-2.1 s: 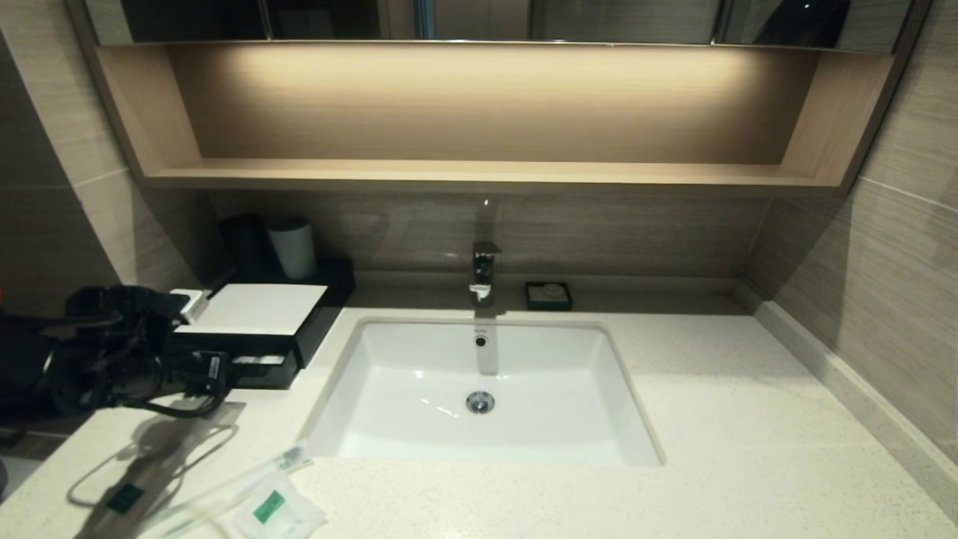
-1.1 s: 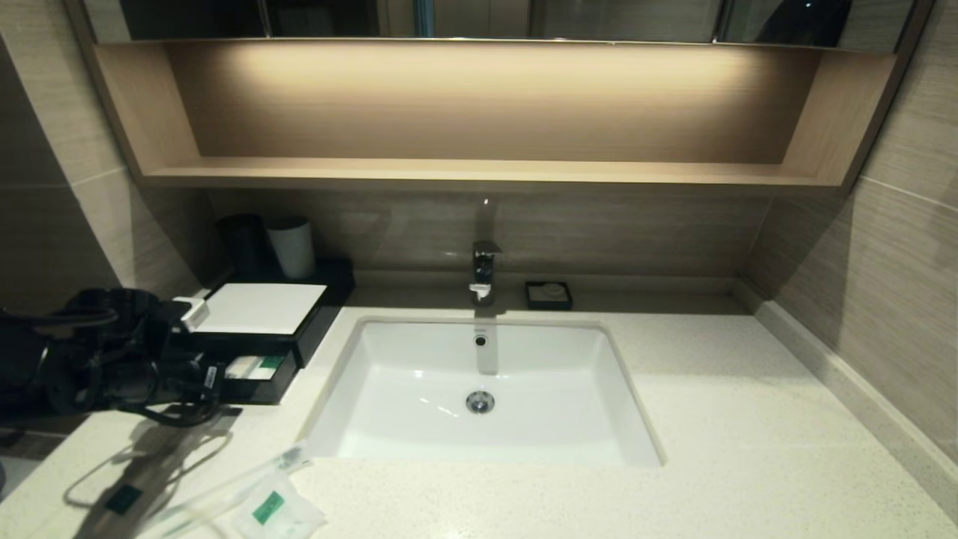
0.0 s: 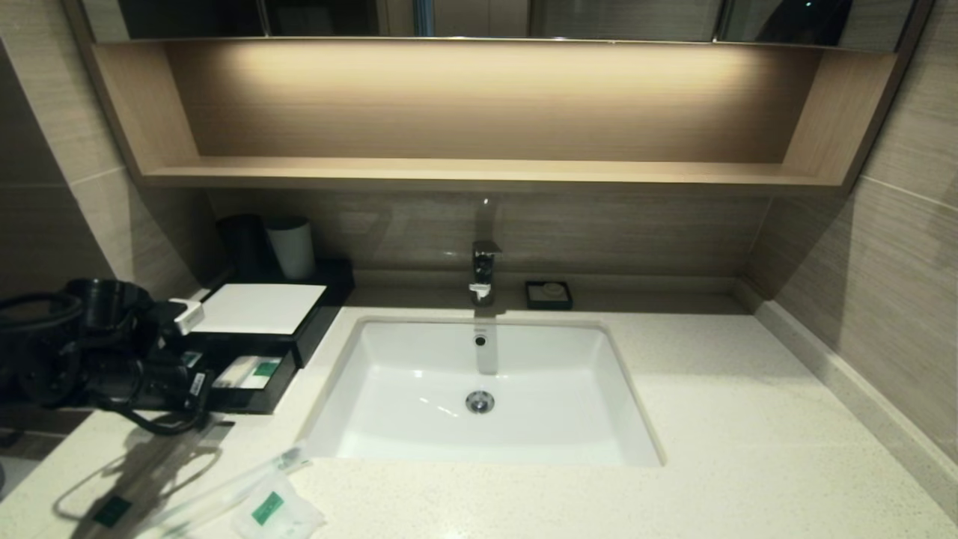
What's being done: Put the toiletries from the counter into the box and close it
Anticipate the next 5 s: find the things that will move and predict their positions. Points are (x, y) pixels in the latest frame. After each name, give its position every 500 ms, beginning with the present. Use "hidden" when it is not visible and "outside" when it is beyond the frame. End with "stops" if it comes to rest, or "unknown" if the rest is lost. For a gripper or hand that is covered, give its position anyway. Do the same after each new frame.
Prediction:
robot's left gripper: (193, 394) (189, 369) (191, 362) (187, 377) (189, 375) (189, 380) (187, 384) (181, 394) (177, 401) (177, 398) (175, 390)

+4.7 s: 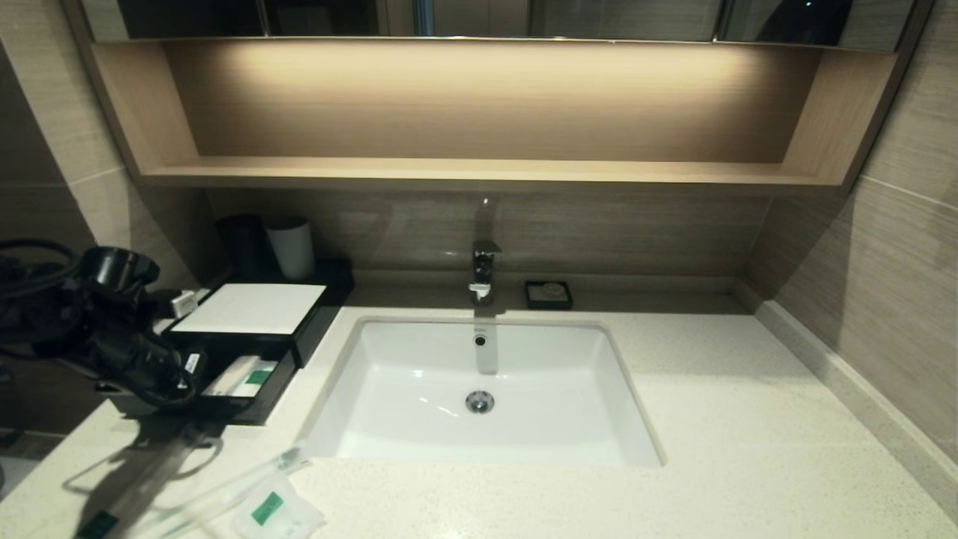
robot's left gripper: (176, 392) (172, 385) (135, 387) (45, 430) (11, 486) (14, 502) (23, 519) (26, 535) outside outside outside

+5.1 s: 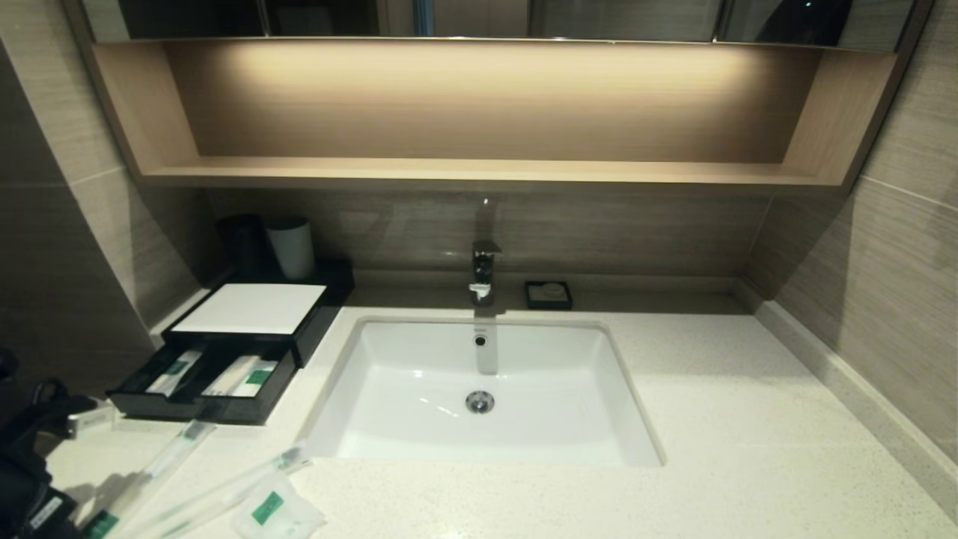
long packet with green label: (135, 491) (135, 491) (135, 491) (135, 491) (135, 491) (135, 491) (135, 491) (135, 491) (132, 489) (129, 487) (116, 466)
wrapped toothbrush: (219, 499) (219, 499) (219, 499) (219, 499) (219, 499) (219, 499) (219, 499) (219, 499) (210, 503) (201, 507) (199, 508)
robot's left gripper: outside outside outside outside outside outside outside outside outside outside (28, 529)

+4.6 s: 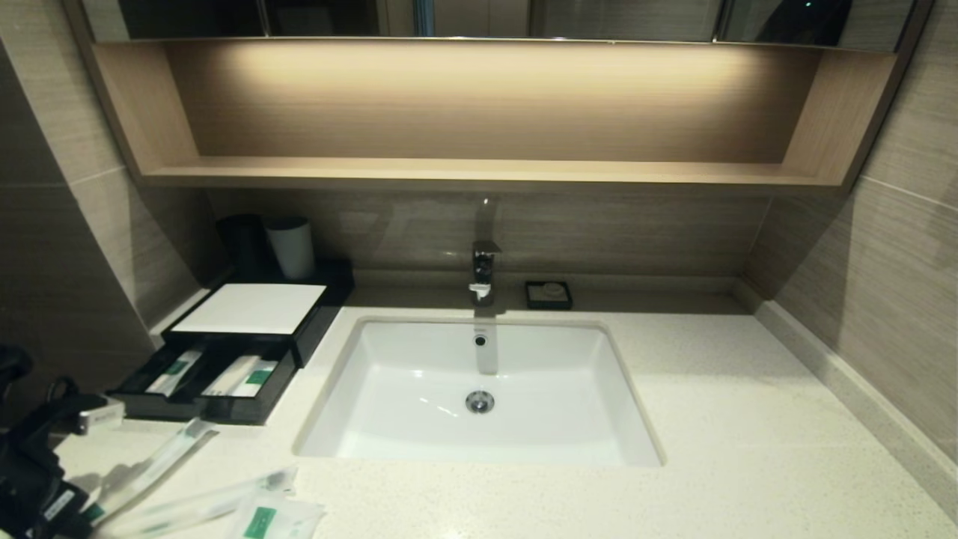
long packet with green label: (129, 487) (113, 461) (97, 435) (88, 412) (91, 396) (98, 393) (105, 392) (111, 391) (117, 393) (129, 389) (139, 384)
robot's left gripper: (54, 538) (23, 525) (9, 497) (29, 448) (32, 416) (33, 417) (48, 410) (58, 409) (67, 410) (86, 405) (99, 396)

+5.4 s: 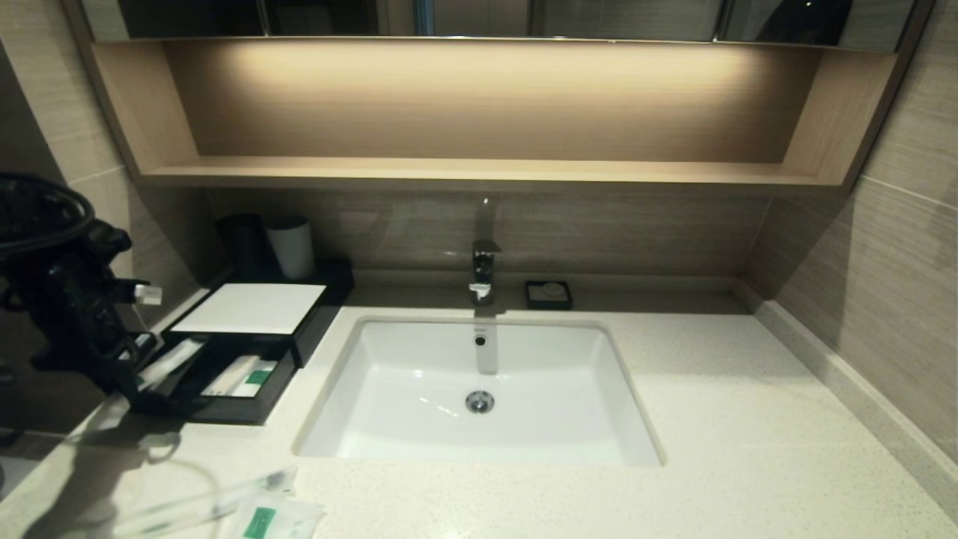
long packet with green label: (142, 383) (147, 381) (151, 378) (157, 375) (165, 371) (172, 370) (176, 370) stops
robot's left gripper: (109, 391) (120, 382) (127, 378) (140, 369) (148, 364) (154, 361) (158, 359) (160, 360) (160, 357) (147, 338) (115, 326)

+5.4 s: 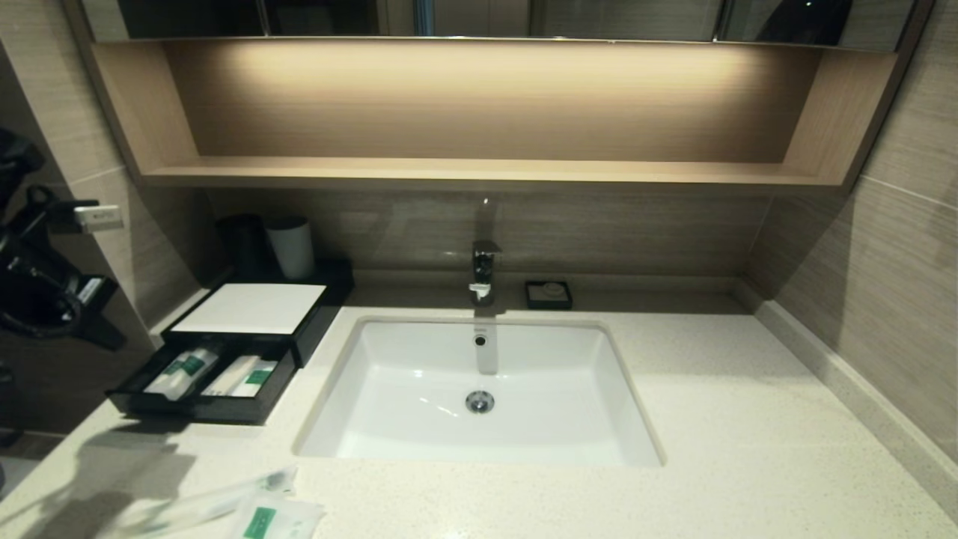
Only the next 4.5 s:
robot's left gripper: (91, 339) (46, 405) outside (2, 519) (34, 525) (53, 509) (53, 525) (73, 526) (81, 531) (92, 529)

